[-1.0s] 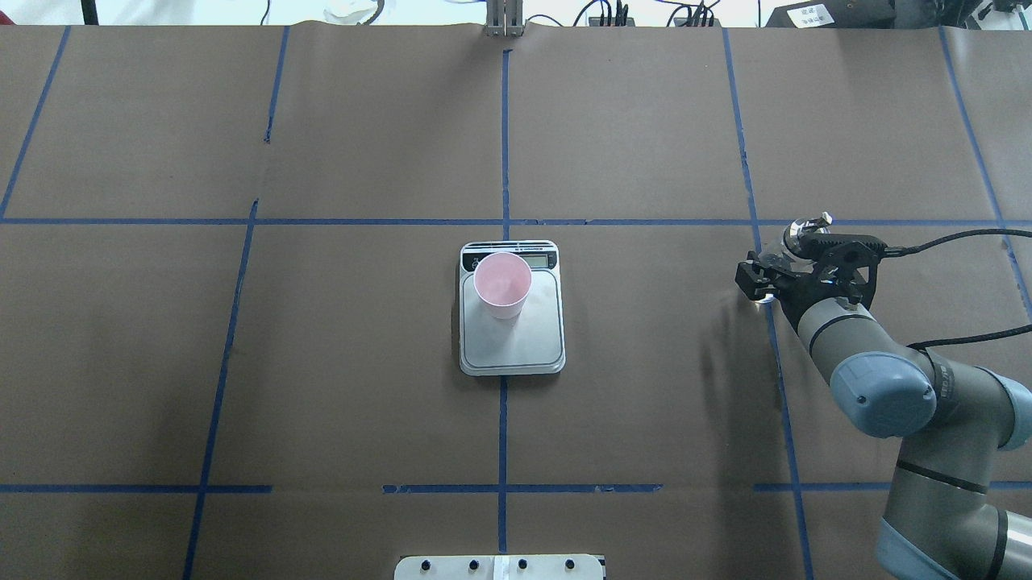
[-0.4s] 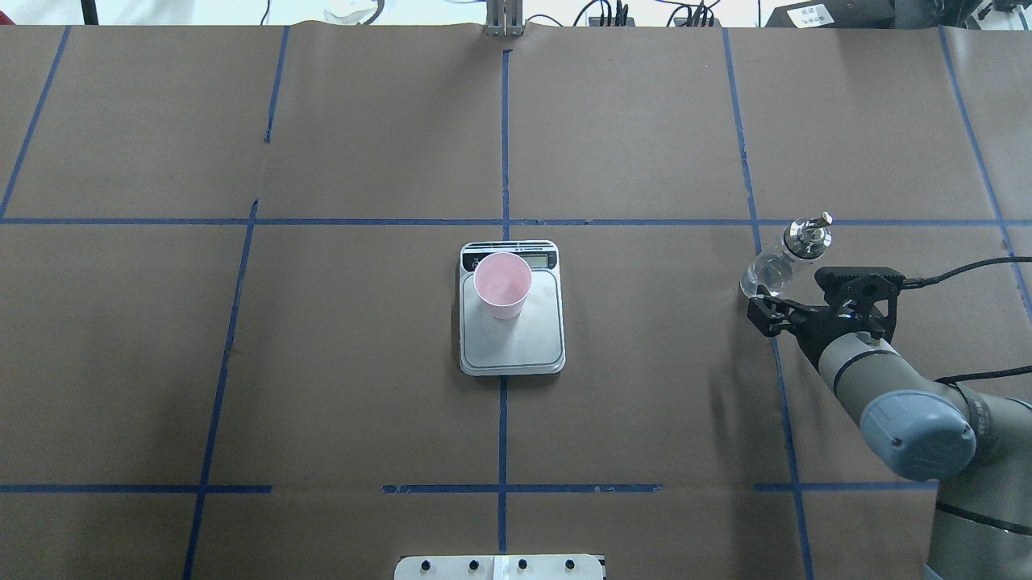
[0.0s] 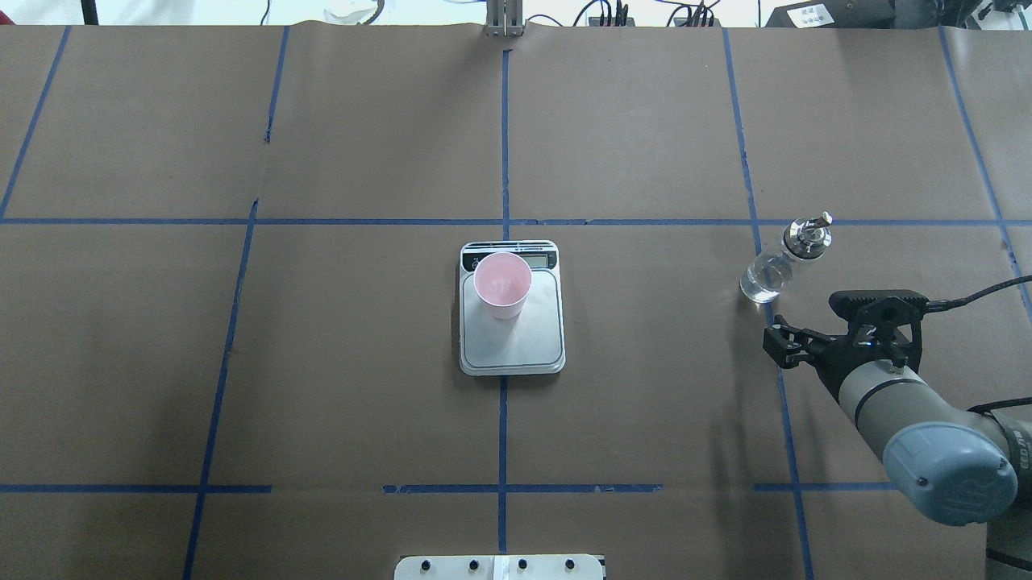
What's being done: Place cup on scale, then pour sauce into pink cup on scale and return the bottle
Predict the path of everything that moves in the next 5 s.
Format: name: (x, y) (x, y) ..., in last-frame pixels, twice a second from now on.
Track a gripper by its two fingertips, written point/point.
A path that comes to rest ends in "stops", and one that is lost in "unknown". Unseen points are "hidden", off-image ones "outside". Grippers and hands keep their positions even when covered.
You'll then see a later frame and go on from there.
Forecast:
robot's right gripper: (778, 319)/(847, 317) (805, 354)/(885, 352) (847, 335)/(934, 327) (926, 256)/(1008, 241) outside outside outside outside outside outside outside

